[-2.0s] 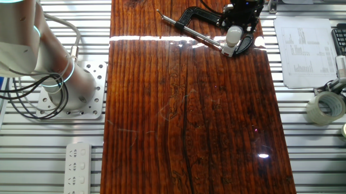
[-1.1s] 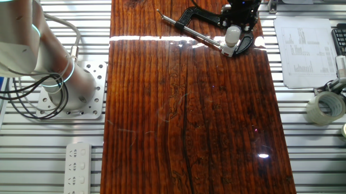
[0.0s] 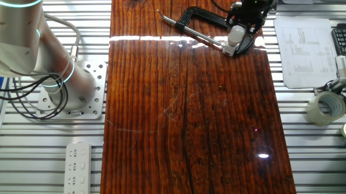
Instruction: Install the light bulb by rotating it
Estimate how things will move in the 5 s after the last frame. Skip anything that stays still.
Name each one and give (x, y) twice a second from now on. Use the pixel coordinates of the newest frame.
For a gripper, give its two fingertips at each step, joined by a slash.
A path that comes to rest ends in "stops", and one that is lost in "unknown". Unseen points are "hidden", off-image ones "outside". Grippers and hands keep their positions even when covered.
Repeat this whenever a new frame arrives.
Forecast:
gripper: (230, 33)/(242, 38) (231, 33)/(242, 38) (230, 32)/(241, 39) (231, 32)/(241, 39) (232, 31)/(240, 40) (233, 31)/(239, 40) (234, 30)/(238, 41) (235, 30)/(237, 41) stops

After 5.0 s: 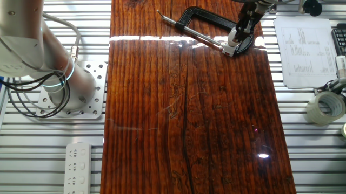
gripper: (237, 30)/(235, 40) (237, 30)/(235, 40) (237, 30)/(235, 40) (237, 30)/(235, 40) (236, 27)/(236, 42) (233, 20)/(241, 44) (228, 19)/(246, 39) (226, 23)/(247, 33) (223, 25)/(250, 27) (222, 29)/(248, 20) (225, 33)/(244, 22)

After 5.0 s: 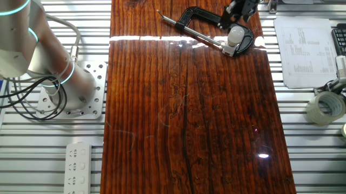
gripper: (225, 32)/(244, 22) (226, 34)/(242, 23) (226, 36)/(243, 25) (228, 36)/(244, 26) (229, 36)/(241, 29) (230, 36)/(240, 30) (230, 36)/(240, 31) (230, 36)/(240, 31) (229, 35)/(240, 32) stops

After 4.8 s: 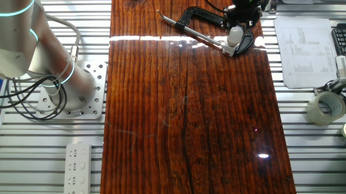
gripper: (229, 33)/(241, 33) (229, 33)/(242, 35) (230, 33)/(242, 36) (231, 32)/(242, 37) (231, 32)/(242, 37) (232, 31)/(242, 38) (232, 31)/(241, 38) (233, 30)/(241, 39) stops

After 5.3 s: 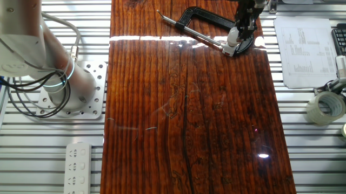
gripper: (236, 30)/(238, 40) (236, 29)/(239, 41) (235, 21)/(245, 42) (233, 21)/(248, 38) (231, 24)/(251, 33) (229, 28)/(251, 29) (226, 32)/(247, 28) (224, 37)/(243, 30) (226, 37)/(240, 32) (228, 36)/(239, 32) (229, 35)/(240, 32)

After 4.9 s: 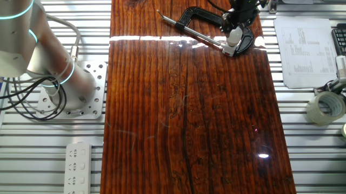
gripper: (228, 36)/(240, 32) (229, 36)/(241, 33) (229, 36)/(241, 35) (229, 35)/(242, 36) (230, 34)/(242, 36) (230, 34)/(242, 37) (230, 33)/(242, 37) (231, 32)/(241, 38) (232, 31)/(241, 39) (233, 31)/(240, 40) (234, 30)/(239, 40)

